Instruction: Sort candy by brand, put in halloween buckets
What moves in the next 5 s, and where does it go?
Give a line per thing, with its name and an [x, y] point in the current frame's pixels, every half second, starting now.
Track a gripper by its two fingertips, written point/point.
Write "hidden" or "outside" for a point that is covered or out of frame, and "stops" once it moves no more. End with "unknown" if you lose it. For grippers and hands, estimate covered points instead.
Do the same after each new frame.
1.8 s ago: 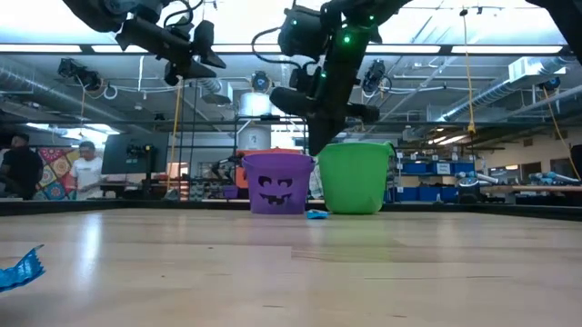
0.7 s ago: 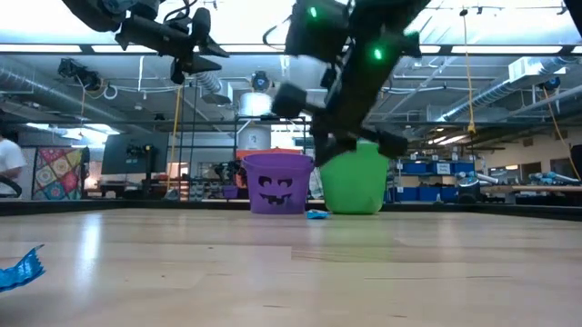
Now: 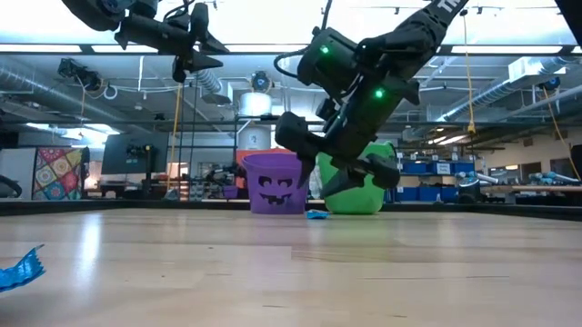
small blue wrapped candy: [316, 214] [298, 210] [299, 211] [245, 156] [213, 6] [237, 41] [261, 76] [281, 112] hidden hidden hidden
robot's left gripper: [224, 65]/[230, 52] [225, 64]/[231, 51] [226, 63]/[232, 50] [226, 62]/[232, 49] [228, 60]/[233, 46] [229, 55]/[233, 41] [229, 54]/[233, 40] [231, 52]/[234, 37] [232, 51]/[234, 35] outside outside
robot's right gripper: [299, 185]/[321, 195] [280, 207]/[308, 222] [298, 222]/[301, 223] [244, 156]/[246, 157] [212, 10]/[214, 12] outside [275, 48]/[276, 49] [279, 121]/[280, 121] [275, 115]/[285, 119] [239, 30]/[248, 42] outside

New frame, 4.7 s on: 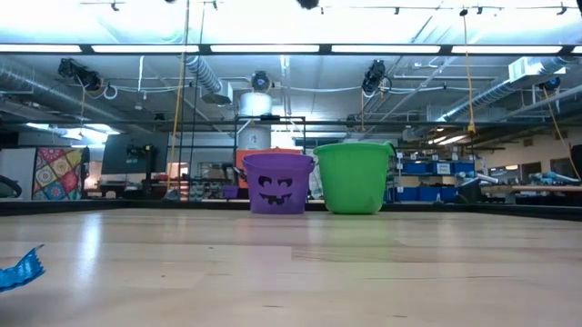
robot's left gripper: outside outside outside [104, 5]/outside [101, 40]/[104, 17] [130, 96]/[134, 75] [139, 77]/[134, 52] [115, 63]/[104, 29] [114, 9]/outside outside outside

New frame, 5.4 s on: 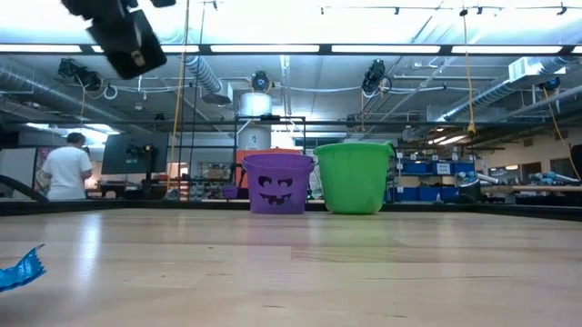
blue and white wrapped candy: [16, 273] [16, 273] [16, 273] [16, 273] [16, 273] [16, 273] [19, 268] [22, 260] [63, 206] [165, 69] hidden
robot's left gripper: [134, 47]/[119, 21] [75, 68]/[56, 23] outside outside outside outside outside outside [97, 248]/[90, 249] [233, 75]/[234, 72] [193, 7]/[196, 4]

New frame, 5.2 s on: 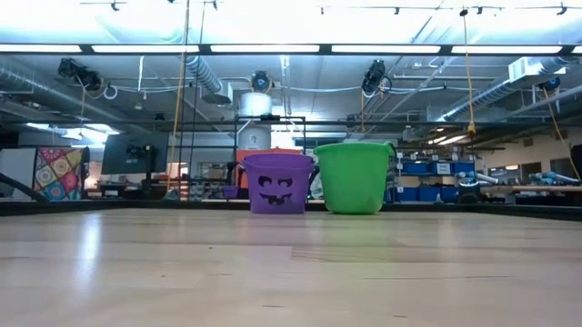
blue and white wrapped candy: hidden hidden [149, 72] [216, 93] [256, 106] [269, 139] hidden hidden hidden hidden hidden
robot's left gripper: outside [161, 0]/outside [157, 71]/[160, 69] [220, 87]/[222, 84] [268, 102]/[269, 100] [273, 131]/[277, 126] [281, 96]/[284, 81] [250, 28]/[253, 9] [211, 5]/outside [196, 23]/outside [159, 38]/[160, 14]

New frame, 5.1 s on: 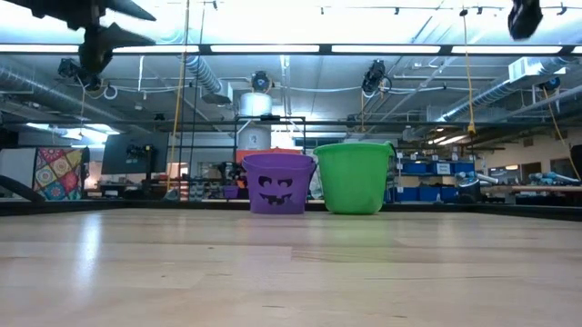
robot's left gripper: [157, 45]/[158, 23] [149, 85]/[154, 66] [152, 138]/[155, 119] [142, 160]/[138, 144] [159, 135]/[156, 126] [169, 106]/[166, 97] [166, 94]/[160, 86] [170, 63]/[165, 53] [154, 39]/[150, 30] [155, 76]/[151, 69] [155, 88]/[151, 82]
robot's right gripper: outside outside/[477, 12] [492, 15]/[480, 33] [478, 55]/[470, 69] [470, 64]/[467, 71] [475, 52]/[474, 53] [498, 42]/[498, 43] [490, 27]/[489, 28] [486, 39]/[486, 40] [493, 54]/[492, 55] [490, 60]/[489, 60]

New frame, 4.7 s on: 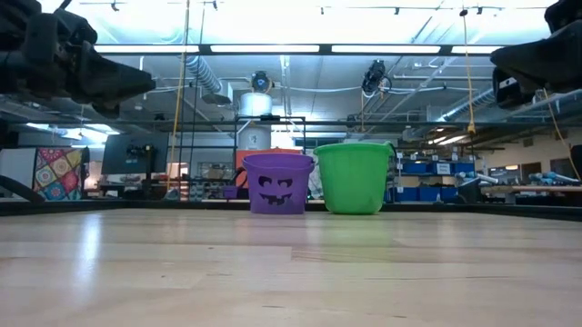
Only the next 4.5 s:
robot's right gripper: [493, 58]/[493, 59] [469, 73]/[468, 73] [462, 78]/[461, 80] stops

